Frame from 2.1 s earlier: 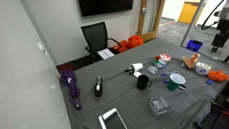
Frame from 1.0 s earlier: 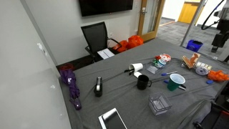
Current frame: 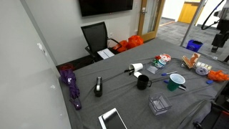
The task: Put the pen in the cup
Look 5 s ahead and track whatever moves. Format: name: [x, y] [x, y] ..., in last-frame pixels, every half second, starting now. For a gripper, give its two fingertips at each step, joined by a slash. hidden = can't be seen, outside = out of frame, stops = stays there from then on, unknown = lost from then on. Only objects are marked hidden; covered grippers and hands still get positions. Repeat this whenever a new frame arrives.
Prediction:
gripper: [220, 47]/[214, 51] [220, 47]/[214, 51] [219, 47]/[213, 51] [212, 48]/[201, 49] [198, 49]/[186, 46] [188, 51]/[176, 47] [187, 51]/[175, 47] [185, 55]/[174, 52] [180, 63]/[170, 60] [178, 67]/[169, 64] [177, 70]/[168, 66]

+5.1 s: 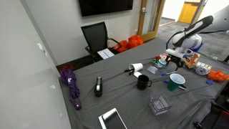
gripper: [176, 70]/[167, 66] [176, 71]/[167, 67] [174, 71]/[165, 66] [172, 73]/[164, 68] [170, 75]/[163, 69] [168, 75]/[162, 70] [166, 75]/[164, 72] [167, 76]/[164, 74] [166, 76]/[165, 74] [167, 75]/[165, 74] [169, 75]/[167, 74]

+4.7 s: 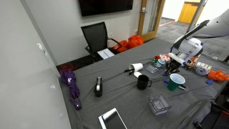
blue-capped pen: [170, 73] [173, 72] [175, 69] [179, 67] [183, 68] [185, 70] [184, 72] [180, 75] [176, 78] [176, 82] [178, 82]
gripper: [168, 75]/[166, 74] [170, 74]/[168, 73] [172, 72]/[170, 70] [176, 69]/[174, 68] [184, 69]/[181, 67] [188, 71]/[184, 69] [185, 73]/[182, 71] [182, 75]/[179, 74] [179, 78]/[176, 75] [182, 79]/[172, 73] [181, 79]/[170, 70]

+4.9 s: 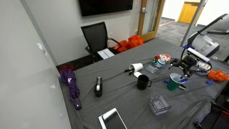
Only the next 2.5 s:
blue-capped pen: [179, 82] [174, 82] [180, 92] [181, 94] stops
green plastic cup: [175, 81] [170, 80] [172, 84] stops
gripper: [181, 78]/[170, 70] [177, 81]/[168, 72] [177, 82]/[167, 73] [176, 82]/[167, 72] [174, 81]/[166, 71] [175, 81]/[168, 72]

